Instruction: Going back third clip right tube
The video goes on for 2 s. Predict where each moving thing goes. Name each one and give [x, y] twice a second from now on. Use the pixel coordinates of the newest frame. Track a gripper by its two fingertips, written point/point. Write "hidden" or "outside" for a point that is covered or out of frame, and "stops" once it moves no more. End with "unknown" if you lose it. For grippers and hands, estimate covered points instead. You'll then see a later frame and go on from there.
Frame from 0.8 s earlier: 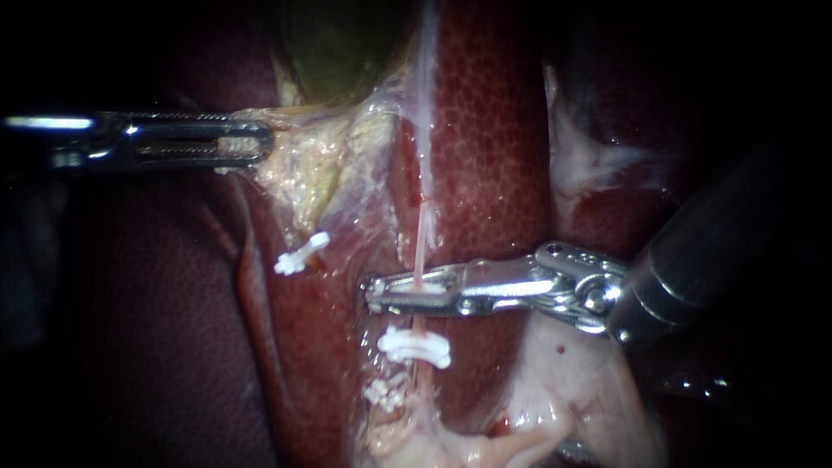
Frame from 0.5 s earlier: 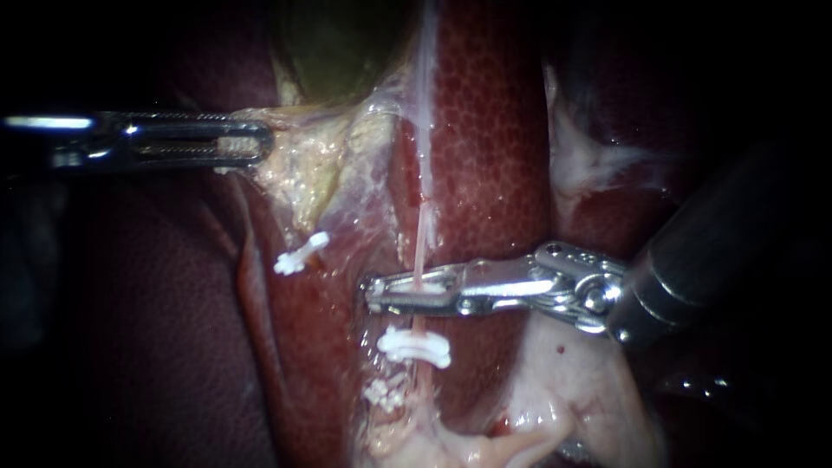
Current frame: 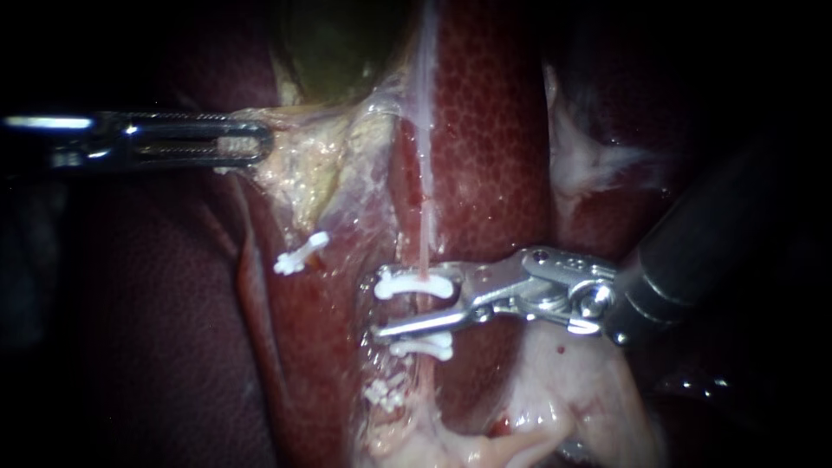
gallbladder neck with clipped duct: [312, 166] [312, 164] [310, 165] [317, 171] [335, 184]
left gripper: [272, 133]/[270, 148] [272, 133]/[270, 148] [269, 133]/[268, 149] [280, 143]/[278, 158] [309, 165]/[308, 181]
right gripper: [380, 273]/[376, 333] [398, 260]/[397, 317] [446, 242]/[449, 307] [480, 229]/[487, 299] [495, 222]/[503, 297]

